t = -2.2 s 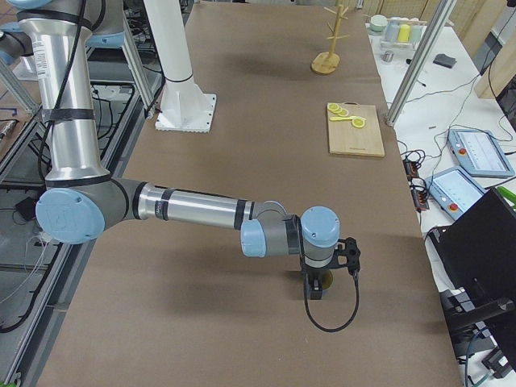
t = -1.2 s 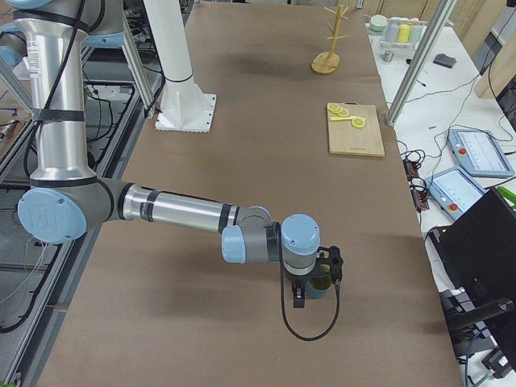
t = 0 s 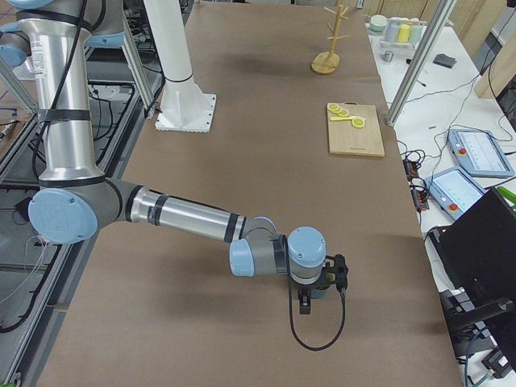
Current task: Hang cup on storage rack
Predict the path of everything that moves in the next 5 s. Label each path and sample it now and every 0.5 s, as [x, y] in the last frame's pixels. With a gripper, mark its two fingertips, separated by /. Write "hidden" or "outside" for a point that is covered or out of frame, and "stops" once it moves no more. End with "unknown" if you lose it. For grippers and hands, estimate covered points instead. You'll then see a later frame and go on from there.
dark blue cup with yellow interior: [318, 283] [318, 283] [318, 283] [318, 283] [321, 225] [324, 166] [307, 139] [287, 116] [278, 107] stops
robot's left gripper: outside/[294, 3] outside/[295, 3] outside/[295, 3] outside/[295, 3] outside/[295, 3] outside/[295, 3] outside/[296, 3] outside/[297, 4] [299, 0]/[297, 6] [299, 12]/[295, 16] [299, 33]/[292, 35]
robot's right gripper: [303, 274]/[304, 305] [315, 279]/[318, 308] [312, 280]/[315, 307] [317, 285]/[318, 293] [336, 237]/[336, 238] [328, 172]/[328, 172] [308, 123]/[308, 124] [283, 106]/[283, 107] [277, 108]/[276, 110] [285, 99]/[282, 109] [306, 117]/[303, 132]

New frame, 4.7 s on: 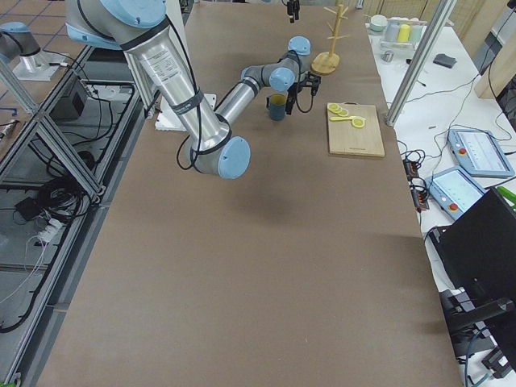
dark blue cup with yellow interior: [277, 107] [277, 107] [277, 107] [277, 107] [277, 107] [277, 107] [277, 107] [277, 107] [278, 107] [283, 104] [306, 85]
robot's left gripper: [299, 19]/[294, 22] [298, 43]/[290, 45] [290, 64]/[280, 67] [276, 79]/[266, 82] [274, 87]/[262, 92] [274, 92]/[262, 98] [275, 96]/[264, 102] [276, 98]/[265, 104] [274, 102]/[268, 105] [275, 101]/[273, 102] [300, 82]/[299, 83]
robot's right gripper: [293, 101]/[289, 114] [311, 125]/[309, 141] [317, 137]/[315, 154] [323, 156]/[323, 174] [326, 159]/[327, 177] stops

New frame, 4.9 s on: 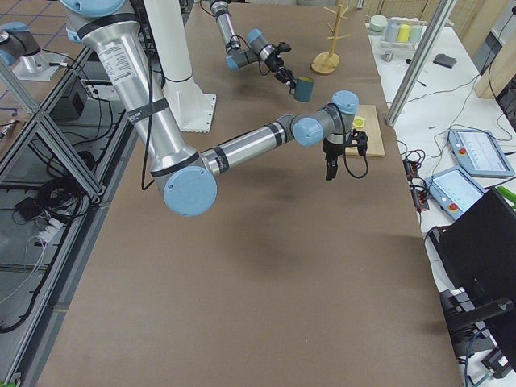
dark blue cup with yellow interior: [303, 90] [331, 54] [341, 38] [348, 24] stops
robot's left gripper: [296, 86]/[295, 86] [324, 53]/[324, 52] [336, 32]/[338, 29] [343, 20]/[346, 17] [341, 18]/[344, 14] [340, 18]/[342, 15] [337, 18]/[340, 14] [328, 22]/[338, 7] [314, 24]/[323, 11] [309, 16]/[313, 9] [314, 8]/[313, 11]
robot's right gripper: [328, 161]/[328, 179] [328, 161]/[329, 179] [328, 162]/[329, 180] [329, 161]/[330, 179] [330, 161]/[331, 179] [330, 162]/[331, 180] [330, 162]/[331, 180] [330, 161]/[332, 179] [330, 163]/[331, 181] [331, 165]/[332, 183] [340, 169]/[342, 188]

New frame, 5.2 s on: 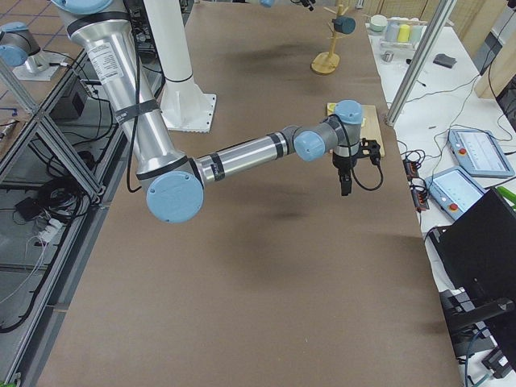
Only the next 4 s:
robot's left gripper: [317, 2]/[314, 9] outside/[313, 7] [310, 2]/[306, 11] [296, 10]/[296, 15] [295, 8]/[295, 14] [297, 7]/[296, 13] [294, 0]/[292, 6] stops
robot's right gripper: [341, 176]/[345, 195] [335, 207]/[341, 229] [319, 236]/[323, 261] [306, 248]/[309, 275] [305, 247]/[308, 274] [303, 250]/[305, 277] [301, 254]/[302, 281] [301, 252]/[304, 279] [302, 250]/[304, 277]

